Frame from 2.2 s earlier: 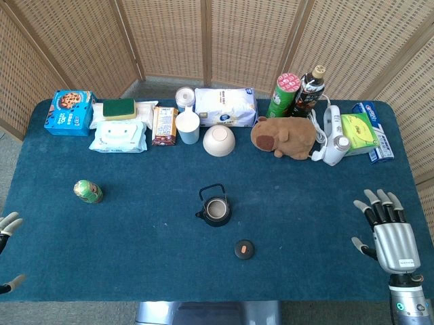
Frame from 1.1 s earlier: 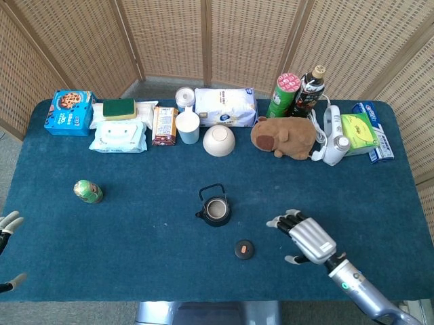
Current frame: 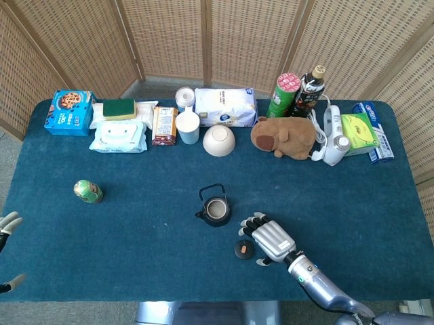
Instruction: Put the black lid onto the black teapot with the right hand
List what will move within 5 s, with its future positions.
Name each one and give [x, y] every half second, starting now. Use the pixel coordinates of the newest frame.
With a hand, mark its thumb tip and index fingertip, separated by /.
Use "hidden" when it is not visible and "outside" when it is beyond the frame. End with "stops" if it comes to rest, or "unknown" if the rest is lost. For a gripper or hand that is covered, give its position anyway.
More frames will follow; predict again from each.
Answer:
black lid with orange knob: [244, 249] [244, 249] [244, 249] [244, 249] [244, 249] [244, 249] [244, 250] [245, 251] [244, 253] [243, 243] [238, 229]
right robot hand: [257, 261]/[239, 234] [258, 263]/[241, 236] [255, 263]/[239, 236] [254, 262]/[239, 237] [253, 261]/[239, 238] [252, 262]/[238, 239] [250, 262]/[238, 241] [250, 263]/[239, 242] [249, 264]/[238, 243] [247, 255]/[236, 233] [242, 241]/[232, 219]

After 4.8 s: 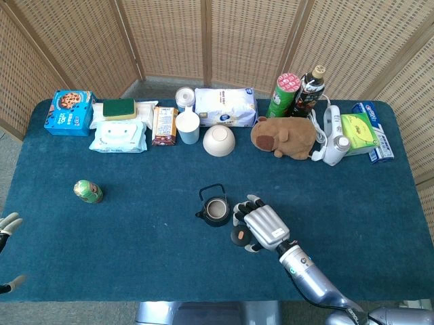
black lid with orange knob: [241, 236] [233, 220] [227, 212] [229, 209] [229, 209] [224, 211] [222, 210] [223, 208] [222, 208] [219, 209] [216, 209]
right robot hand: [245, 247]/[235, 225] [237, 232]/[228, 209] [230, 223]/[224, 201] [231, 221]/[226, 198] [230, 221]/[227, 198] [225, 223]/[221, 200] [224, 221]/[220, 199] [224, 219]/[221, 197] [223, 220]/[221, 197] [221, 221]/[219, 197] [220, 224]/[215, 193]

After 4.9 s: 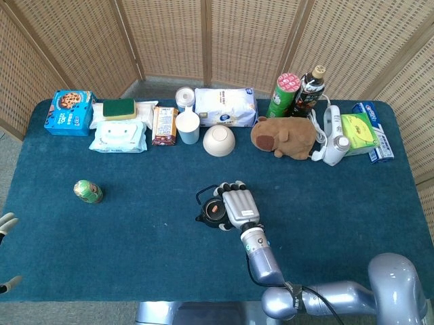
right robot hand: [220, 225]/[215, 194] [220, 218]/[214, 186] [220, 215]/[216, 182] [221, 214]/[218, 181] [223, 213]/[220, 180] [224, 210]/[222, 178] [221, 207]/[219, 174] [218, 208]/[216, 175] [220, 210]/[218, 175] [261, 213]/[256, 175] [312, 209]/[312, 171]

